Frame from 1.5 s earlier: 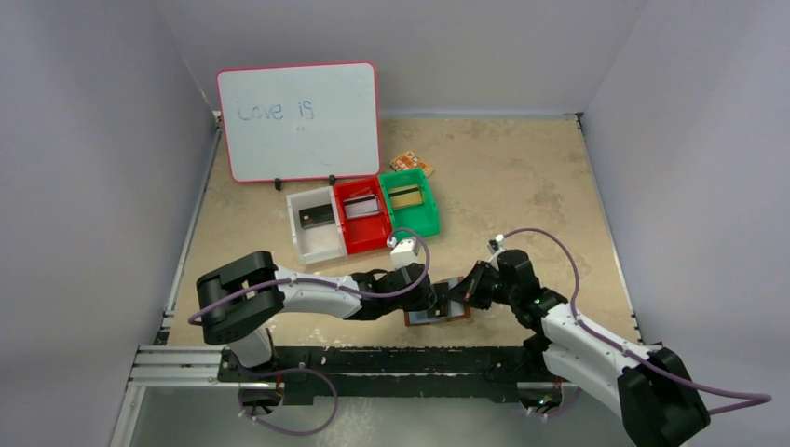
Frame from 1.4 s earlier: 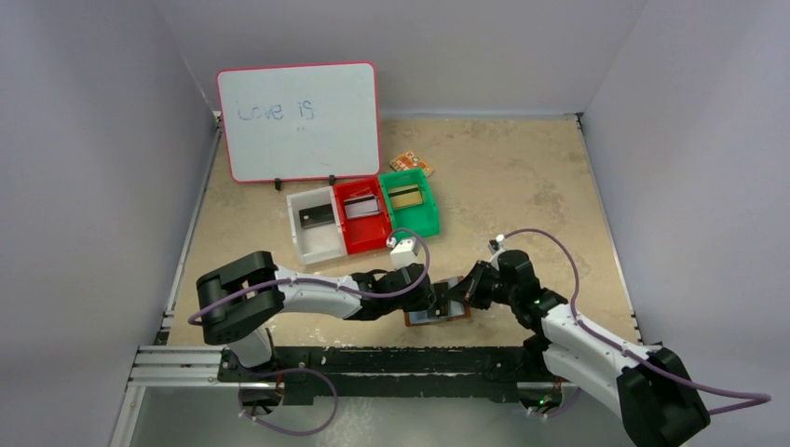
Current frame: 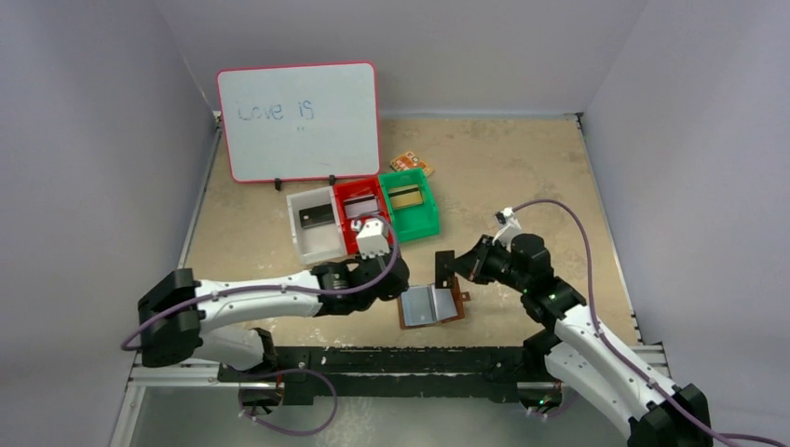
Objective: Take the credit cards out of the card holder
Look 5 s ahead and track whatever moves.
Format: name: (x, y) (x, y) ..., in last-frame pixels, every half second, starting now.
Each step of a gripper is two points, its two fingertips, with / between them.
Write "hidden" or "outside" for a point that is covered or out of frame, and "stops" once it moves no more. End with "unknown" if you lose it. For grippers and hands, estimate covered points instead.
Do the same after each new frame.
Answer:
black credit card: (444, 268) (427, 233) (385, 202) (362, 199) (346, 204) (339, 204) (340, 204) (343, 205) (346, 203) (348, 201) (339, 201)
robot's left gripper: (393, 274)/(406, 272) (313, 246)/(332, 237) (267, 243)/(282, 229) (283, 222)/(296, 210) (324, 215)/(332, 203) (337, 213)/(344, 203) (339, 206)/(340, 204) (340, 204)/(340, 204) (337, 200)/(337, 200) (337, 197)/(337, 197) (328, 207)/(334, 190)
robot's right gripper: (448, 263)/(448, 263) (446, 221)/(446, 221) (389, 201)/(389, 201) (366, 207)/(366, 207) (355, 209)/(355, 209) (349, 212)/(349, 212) (348, 211)/(348, 211) (349, 216)/(350, 212) (353, 205)/(355, 198) stops

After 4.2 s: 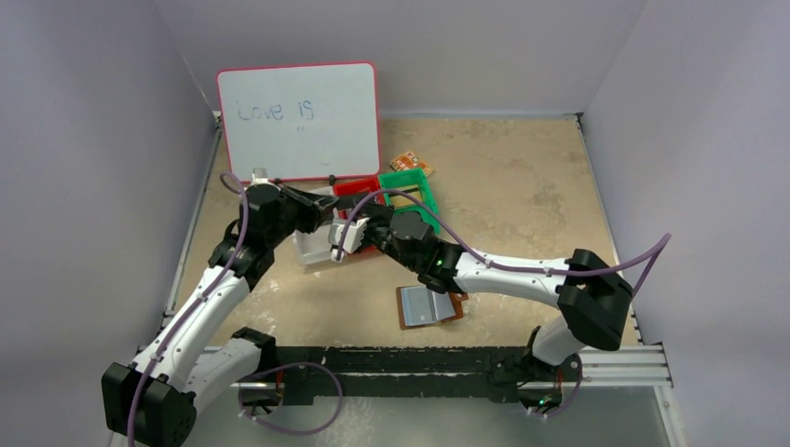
black credit card: (347, 201) (349, 200) (331, 202) (310, 214) hidden hidden hidden hidden hidden hidden hidden
robot's left gripper: (338, 198)/(338, 198) (336, 200)/(338, 195) (297, 200)/(309, 179) (250, 219)/(263, 196) (267, 233)/(277, 211) (265, 236)/(273, 213) (254, 235)/(261, 211) (240, 240)/(246, 215) stops
robot's right gripper: (353, 202)/(354, 199) (352, 200)/(352, 200) (347, 199)/(347, 199) (321, 205)/(321, 205) (309, 207)/(309, 207) (313, 208)/(313, 208) (312, 206)/(312, 206) (308, 203)/(308, 203) (308, 206)/(308, 203) (306, 213)/(306, 205) (308, 216)/(308, 203)

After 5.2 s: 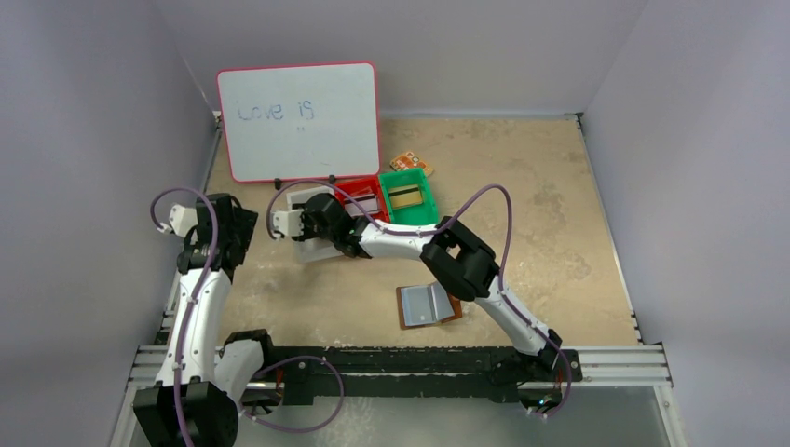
robot's left gripper: (243, 242)/(250, 217) (246, 242)/(253, 217) (251, 233)/(262, 211) (312, 238)/(332, 222) (337, 258)/(360, 246) (337, 257)/(360, 245) (339, 257)/(362, 245) (367, 263)/(389, 253) (412, 285)/(434, 277) (440, 290)/(459, 284) (438, 281)/(458, 276)
robot's right gripper: (309, 216)/(309, 203) (309, 219)/(310, 202) (331, 193)/(353, 167) (403, 281)/(424, 276) (410, 297)/(430, 294) (406, 298)/(427, 294) (414, 297)/(422, 295) (421, 297)/(428, 296) (434, 288)/(444, 290) (455, 293)/(467, 297) (460, 283)/(468, 287)

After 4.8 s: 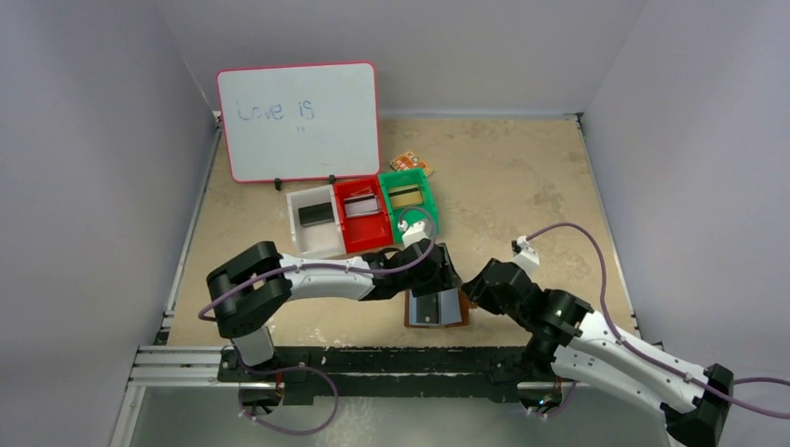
robot's left gripper: (442, 287)/(461, 282) (414, 270)/(438, 264) (392, 271)/(415, 265) (399, 279)/(420, 275) (402, 287)/(417, 284) (407, 300)/(415, 299) (407, 300)/(410, 300) stops
robot's right gripper: (463, 287)/(473, 292) (440, 283)/(446, 285) (430, 302)/(438, 303) (433, 302)/(440, 305) (426, 305)/(432, 308) (423, 306)/(428, 308) (425, 306)/(428, 308) (427, 305)/(427, 305) (433, 304)/(433, 304) stops

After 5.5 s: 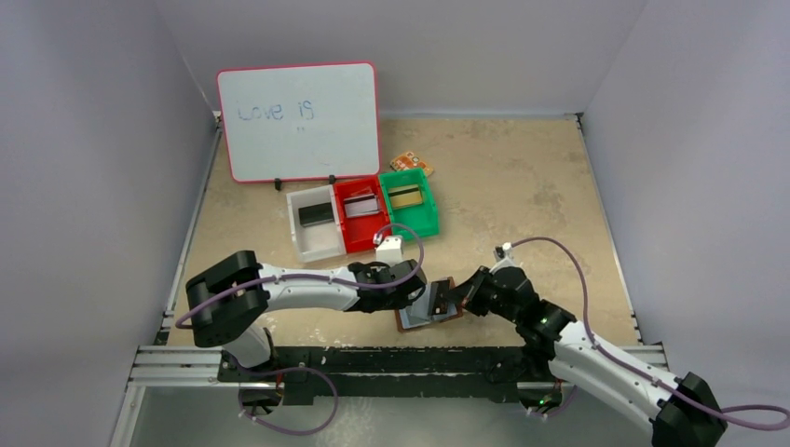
black credit card: (316, 214) (316, 214) (316, 214) (316, 214) (316, 214) (317, 214) (327, 212) (366, 210) (391, 206) stops
black credit card: (439, 298) (442, 292) (438, 281) (434, 271) (436, 260) (440, 257) (452, 252) (463, 247) (470, 242) (447, 232) (428, 226)
white bin: (316, 225) (316, 225) (316, 225) (316, 225) (316, 225) (317, 224) (328, 222) (369, 220) (395, 216) stops
red bin: (364, 215) (364, 215) (364, 215) (364, 215) (364, 215) (365, 214) (375, 212) (414, 211) (442, 209) stops
green bin: (410, 205) (410, 205) (410, 205) (410, 205) (410, 205) (411, 205) (421, 204) (460, 201) (486, 200) stops
robot's left gripper: (403, 297)/(403, 297) (398, 296)/(398, 296) (378, 279)/(393, 276) (297, 232)/(323, 217) (271, 214)/(297, 197) (288, 206)/(311, 190) (308, 210)/(329, 195) (347, 211)/(367, 197) (374, 207)/(395, 194) (352, 192)/(375, 178) (327, 230)/(350, 215)
robot's right gripper: (445, 294)/(445, 294) (447, 290)/(447, 290) (443, 278)/(443, 278) (438, 264)/(438, 264) (440, 256)/(440, 256) (445, 254)/(445, 254) (456, 249)/(456, 249) (467, 244)/(467, 244) (473, 239)/(473, 239) (456, 230)/(456, 230) (430, 224)/(430, 224)

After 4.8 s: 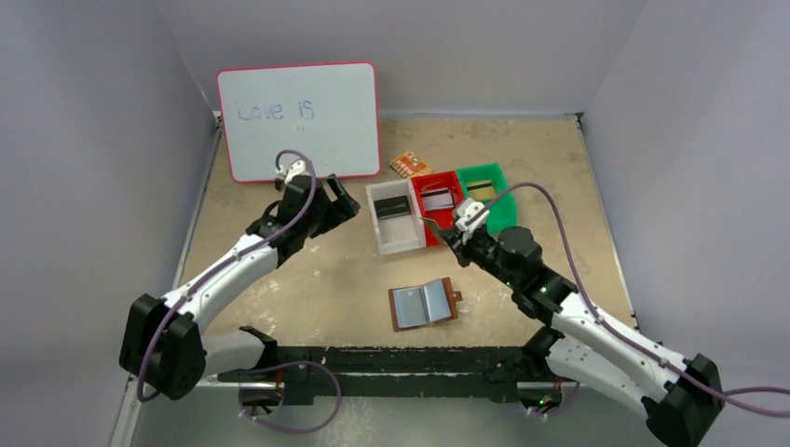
black credit card: (432, 226) hidden hidden hidden hidden hidden hidden hidden (391, 206) stops
robot's left gripper: (334, 219)/(357, 204) (320, 246)/(343, 230) (311, 259)/(334, 243) (300, 258)/(325, 242) (298, 260)/(323, 244) (297, 261)/(322, 244) (297, 261)/(323, 245) (298, 261)/(323, 245) (298, 261)/(323, 245) (304, 259)/(328, 242) (309, 260)/(333, 243)
robot's right gripper: (439, 230)/(439, 230) (417, 211)/(417, 211) (401, 201)/(401, 201) (392, 196)/(392, 196) (392, 201)/(392, 201) (388, 200)/(388, 198) (389, 208)/(389, 203) (389, 212)/(389, 203) (388, 196)/(396, 180) (404, 227)/(422, 221) (398, 299)/(419, 293)

